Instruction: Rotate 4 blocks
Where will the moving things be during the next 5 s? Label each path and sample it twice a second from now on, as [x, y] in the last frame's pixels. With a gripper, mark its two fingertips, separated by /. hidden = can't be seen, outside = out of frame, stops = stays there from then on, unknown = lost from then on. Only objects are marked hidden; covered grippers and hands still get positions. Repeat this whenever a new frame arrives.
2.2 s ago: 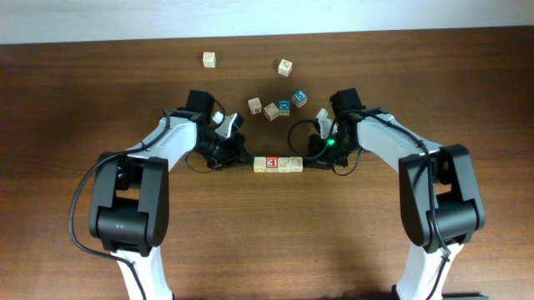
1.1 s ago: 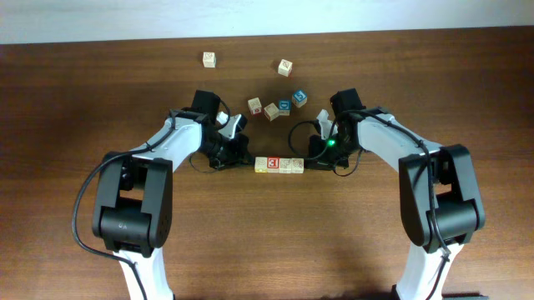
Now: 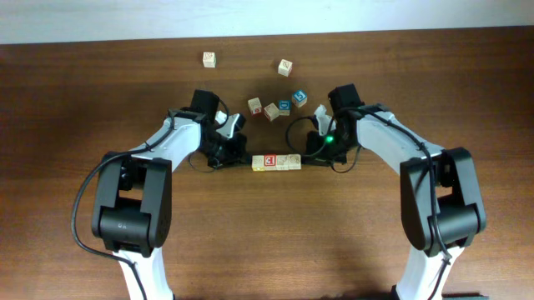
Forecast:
red letter block: [270, 163] [265, 160] [260, 158] [255, 156] [257, 161] [259, 166] stops
plain wooden block: [282, 163] [275, 158] [268, 154] [260, 150] [259, 156] stops
blue H block: [295, 162] [285, 156] [276, 150] [266, 144] [262, 150] [260, 155] stops
robot's left gripper: [253, 162]/[253, 162] [248, 163]/[248, 163] [245, 163]/[245, 163] [245, 163]/[245, 163] [254, 164]/[254, 164] [255, 158]/[255, 158] [246, 150]/[246, 150] [246, 137]/[246, 137] stops
robot's right gripper: [302, 162]/[302, 162] [291, 151]/[291, 151] [285, 150]/[286, 150] [266, 145]/[266, 145] [256, 154]/[256, 154] [263, 152]/[263, 152] [263, 152]/[263, 152] [263, 151]/[265, 150] [262, 149]/[264, 149] [259, 149]/[262, 148] [270, 123]/[280, 122]

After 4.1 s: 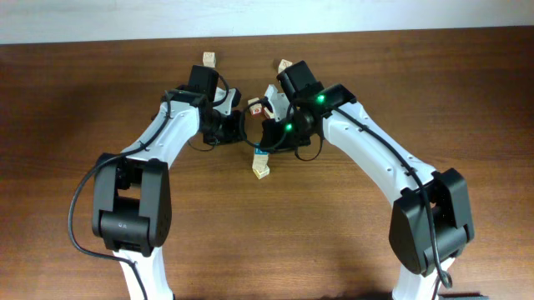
robot's left gripper: [246, 137]/[246, 137] [246, 137]/[246, 137] [242, 133]/[242, 133] [145, 78]/[193, 75] [144, 78]/[192, 75] [143, 78]/[192, 75] [143, 78]/[192, 75] [143, 78]/[192, 75] [132, 84]/[183, 81] [117, 170]/[168, 165] [126, 191]/[174, 188]
robot's right gripper: [261, 149]/[264, 148] [259, 149]/[262, 148] [282, 112]/[300, 110] [370, 73]/[422, 73] [413, 99]/[477, 98] [427, 65]/[494, 61] [381, 171]/[429, 163] [373, 183]/[417, 176] stops

